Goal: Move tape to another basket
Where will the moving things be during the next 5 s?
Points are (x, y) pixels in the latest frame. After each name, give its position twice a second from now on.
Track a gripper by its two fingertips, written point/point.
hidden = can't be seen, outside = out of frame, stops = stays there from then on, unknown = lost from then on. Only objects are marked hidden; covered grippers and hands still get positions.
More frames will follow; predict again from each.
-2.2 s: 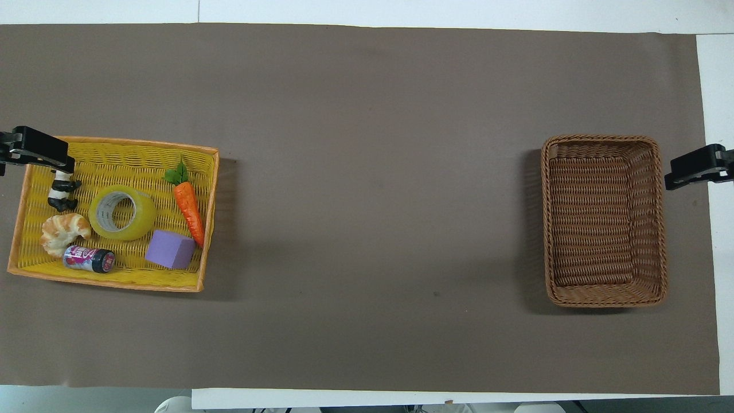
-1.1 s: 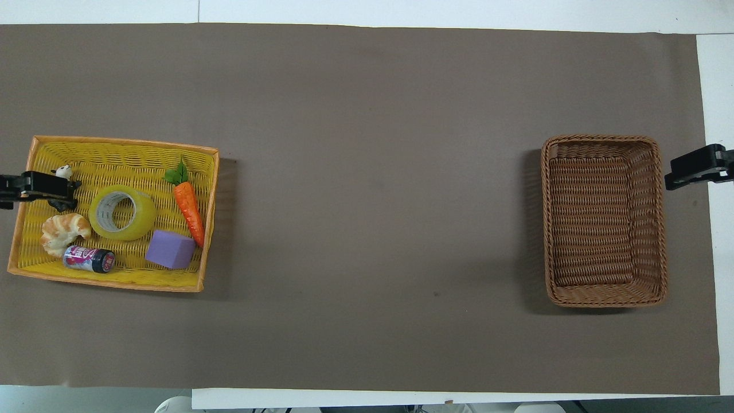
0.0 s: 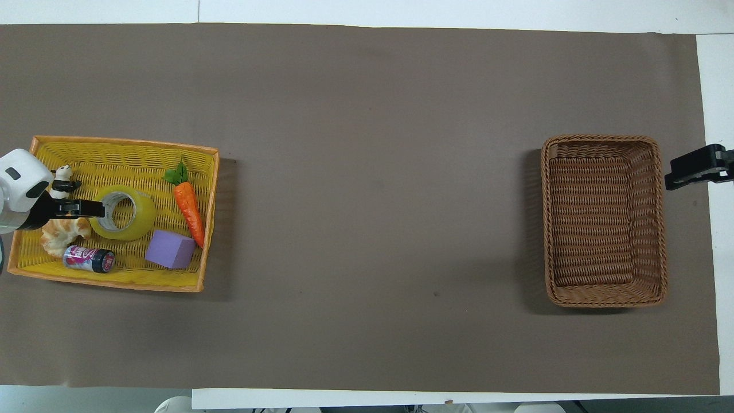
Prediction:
yellow tape roll: (123, 213) (123, 213) (123, 213) (123, 213) (123, 213) (118, 214) (168, 207) (262, 193) (296, 197) (300, 199) (307, 201)
robot's left gripper: (97, 208)/(55, 210) (104, 214)/(73, 215) (108, 214)/(78, 215) (113, 218)/(84, 219) (120, 220)/(93, 221) (114, 221)/(104, 221) (83, 202)/(71, 202) (245, 194)/(234, 196) (282, 203)/(270, 205) (282, 201)/(270, 203) (292, 207)/(281, 210)
robot's right gripper: outside/(671, 183) outside/(671, 183) outside/(671, 183) outside/(671, 183) outside/(671, 183) outside/(671, 183) outside/(671, 183) outside/(671, 183) (701, 185)/(644, 189) (527, 167)/(499, 161) (385, 173)/(358, 160)

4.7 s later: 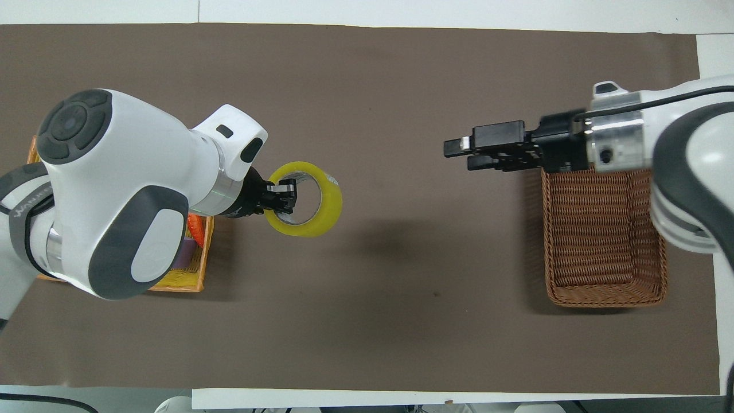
yellow tape roll: (303, 200) (310, 202) (311, 202) (311, 202) (311, 202) (311, 202) (312, 203) (347, 197) (497, 179) (593, 210) (593, 230)
robot's left gripper: (287, 204)/(275, 206) (293, 207)/(282, 209) (295, 206)/(283, 209) (295, 207)/(283, 209) (295, 207)/(283, 209) (295, 207)/(283, 209) (298, 207)/(283, 210) (285, 187)/(233, 200) (139, 149)/(88, 168) (49, 159)/outside (43, 159)/outside
robot's right gripper: (454, 162)/(432, 149) (374, 181)/(348, 165) (357, 196)/(331, 182) (354, 198)/(328, 186) (347, 204)/(320, 194) (339, 203)/(321, 197) (339, 204)/(323, 198) (364, 199)/(348, 195) (517, 178)/(510, 173) (611, 207)/(607, 206) (608, 225)/(603, 226)

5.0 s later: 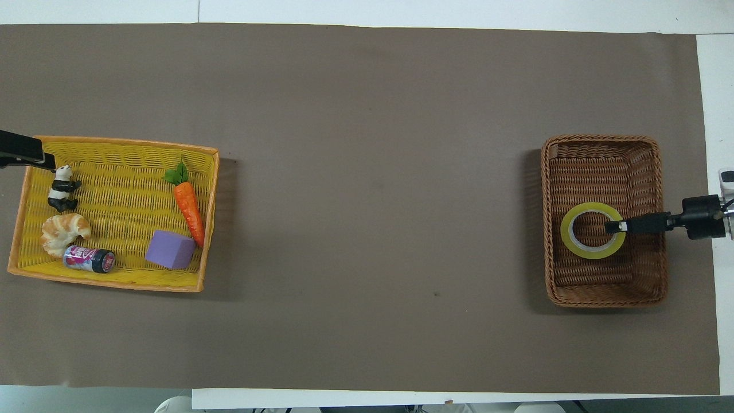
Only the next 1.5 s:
robot's left gripper: (43, 159)/outside (18, 173)/outside (31, 179)/outside (50, 179)/outside
robot's right gripper: (608, 225)/(603, 227) (627, 223)/(615, 229) (679, 175)/(648, 194) (729, 178)/(672, 187)

